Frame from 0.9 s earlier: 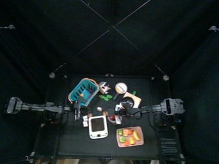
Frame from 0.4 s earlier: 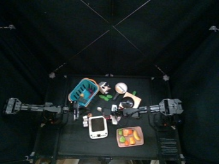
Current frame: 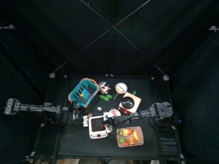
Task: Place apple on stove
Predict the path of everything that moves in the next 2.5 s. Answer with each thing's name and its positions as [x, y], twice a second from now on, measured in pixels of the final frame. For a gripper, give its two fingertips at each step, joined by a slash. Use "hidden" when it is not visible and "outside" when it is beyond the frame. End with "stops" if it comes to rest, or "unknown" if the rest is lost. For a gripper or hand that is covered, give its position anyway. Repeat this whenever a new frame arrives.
red apple: [103, 127] [99, 128] stops
robot's right gripper: [102, 128]/[101, 121] [99, 130]/[97, 122] stops

